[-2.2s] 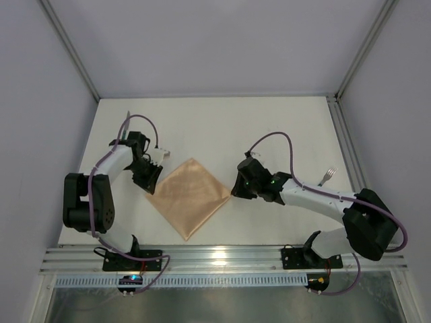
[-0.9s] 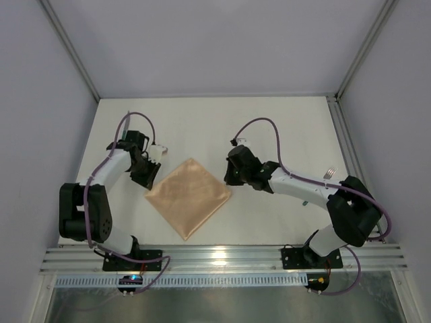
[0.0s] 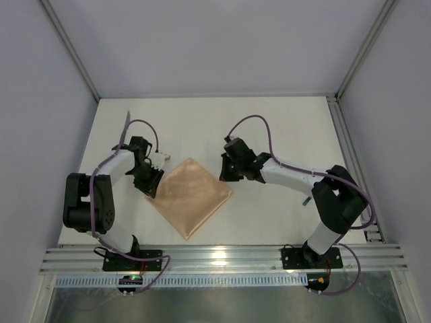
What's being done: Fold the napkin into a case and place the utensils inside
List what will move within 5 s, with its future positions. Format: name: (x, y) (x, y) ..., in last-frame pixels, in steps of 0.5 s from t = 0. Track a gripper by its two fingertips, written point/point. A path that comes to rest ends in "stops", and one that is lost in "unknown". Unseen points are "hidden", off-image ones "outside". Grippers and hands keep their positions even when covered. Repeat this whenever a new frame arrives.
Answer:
robot's left gripper: (150, 195)/(155, 197) (150, 178)/(157, 181) (147, 182)/(155, 185) (148, 182)/(155, 185) (148, 182)/(155, 185) (148, 182)/(155, 185) (147, 183)/(154, 186) (144, 184)/(152, 186) (143, 186)/(151, 189) (143, 191)/(150, 193) (142, 191)/(150, 193)
robot's right gripper: (221, 178)/(221, 178) (188, 147)/(193, 146) (189, 158)/(191, 157) (188, 155)/(191, 154) (192, 161)/(194, 160) (193, 162)/(193, 162) (189, 161)/(189, 161) (190, 175)/(190, 175) (181, 207)/(181, 207) (181, 225)/(181, 225) (186, 232)/(186, 232)

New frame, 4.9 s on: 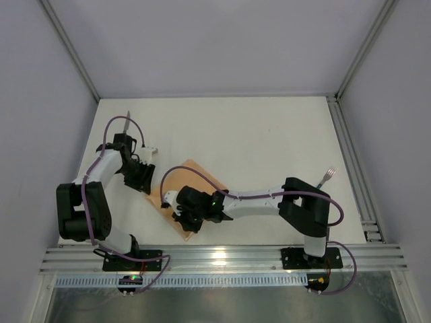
peach cloth napkin: (188, 199) (188, 199) (188, 200) (188, 200) (188, 201) (188, 201) (188, 201) (188, 201) (187, 197) (187, 192) (187, 188)
robot's left gripper: (142, 191)/(150, 193) (142, 191)/(150, 193) (142, 191)/(150, 193) (145, 189)/(152, 192) (148, 197)/(154, 199) (147, 198)/(153, 200) (148, 197)/(153, 200) (148, 197)/(153, 199) (147, 196)/(152, 199) (147, 186)/(154, 189) (155, 186)/(162, 194)
robot's right gripper: (185, 229)/(185, 229) (187, 236)/(187, 236) (184, 241)/(187, 235) (180, 234)/(183, 228) (213, 203)/(213, 203) (224, 199)/(224, 199) (229, 196)/(234, 197) (227, 200)/(230, 202) (227, 196)/(227, 196) (226, 180)/(226, 180) (220, 172)/(231, 172)

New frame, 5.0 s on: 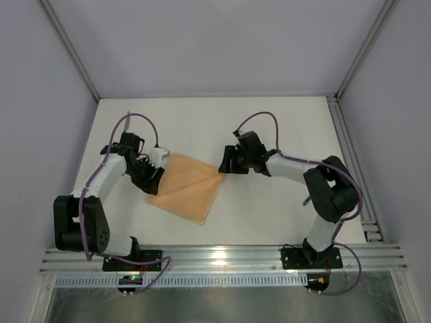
robot's left gripper: (151, 188)/(158, 193) (190, 207)/(188, 225) (200, 212)/(198, 226) (206, 215)/(205, 221) (205, 218)/(205, 218) (203, 212)/(203, 212) (204, 209)/(204, 209) (204, 209)/(204, 209) (205, 210)/(205, 210) (205, 205)/(206, 217) (200, 201)/(201, 224)
robot's right gripper: (220, 171)/(230, 171) (228, 186)/(240, 186) (229, 189)/(240, 189) (226, 183)/(237, 184) (228, 185)/(239, 186) (227, 185)/(238, 189) (211, 190)/(221, 198) (205, 189)/(211, 196) (205, 194)/(207, 196) (205, 194)/(205, 194) (203, 193)/(203, 193)

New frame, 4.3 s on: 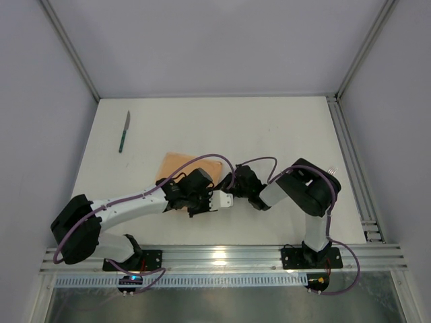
peach cloth napkin: (185, 184) (185, 183) (184, 183) (184, 184) (183, 185) (182, 187) (182, 188) (184, 187) (205, 180) (243, 175) (285, 176)
robot's left gripper: (205, 208)/(205, 212) (203, 200)/(204, 223) (204, 193)/(206, 215) (204, 196)/(205, 207) (203, 200)/(203, 200) (203, 207)/(203, 207) (201, 207)/(201, 207) (204, 199)/(204, 199) (213, 181)/(213, 181) (244, 159)/(244, 159) (286, 173)/(286, 173)
robot's right gripper: (205, 195)/(205, 195) (204, 193)/(204, 193) (202, 192)/(202, 192) (202, 191)/(202, 191) (201, 192)/(201, 192) (209, 181)/(210, 184) (213, 178)/(214, 179) (215, 177)/(215, 177) (222, 150)/(222, 150) (259, 136)/(259, 136) (311, 140)/(311, 140)

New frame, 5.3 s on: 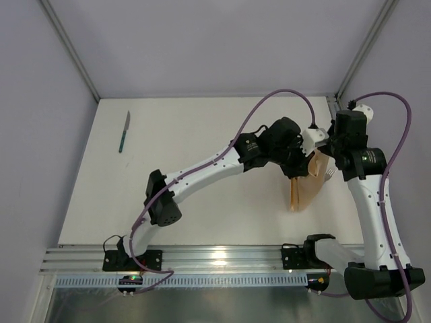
peach cloth napkin: (308, 180) (298, 180) (258, 167) (236, 164) (231, 162) stops
robot's left gripper: (307, 175)/(307, 175) (283, 166)/(283, 166) (227, 159)/(227, 159) (207, 164)/(209, 164) (193, 163)/(200, 162) (190, 151)/(196, 152) (198, 168)/(203, 171) (199, 164)/(203, 171) (198, 168)/(201, 173) (200, 169)/(200, 169) (194, 166)/(194, 166)
robot's right gripper: (326, 143)/(326, 143) (310, 147)/(310, 147) (247, 135)/(247, 135) (219, 137)/(223, 138) (202, 132)/(214, 134) (246, 155)/(254, 157) (253, 182)/(260, 185) (245, 194)/(250, 195) (244, 193)/(248, 194) stops

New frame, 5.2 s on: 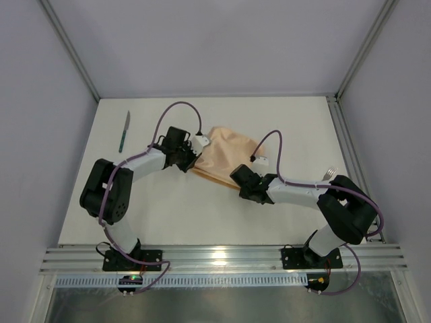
peach cloth napkin: (230, 160) (230, 160) (229, 159) (229, 159) (229, 159) (229, 159) (226, 162) (226, 164) (227, 165) (225, 166) (219, 172)
robot's left gripper: (192, 165)/(193, 166) (194, 165)/(200, 173) (197, 168)/(197, 168) (192, 171)/(192, 171) (192, 171)/(192, 171) (192, 172)/(192, 172) (192, 174)/(192, 174) (189, 173)/(192, 185) (191, 174)/(192, 191) (193, 179)/(193, 183) (190, 199)/(190, 204)
robot's right gripper: (247, 192)/(247, 192) (247, 192)/(247, 192) (247, 192)/(247, 192) (247, 191)/(247, 191) (247, 192)/(249, 192) (242, 177)/(242, 177) (243, 185)/(243, 185) (247, 189)/(247, 189) (249, 183)/(260, 186) (246, 191)/(249, 192) (246, 196)/(246, 196)

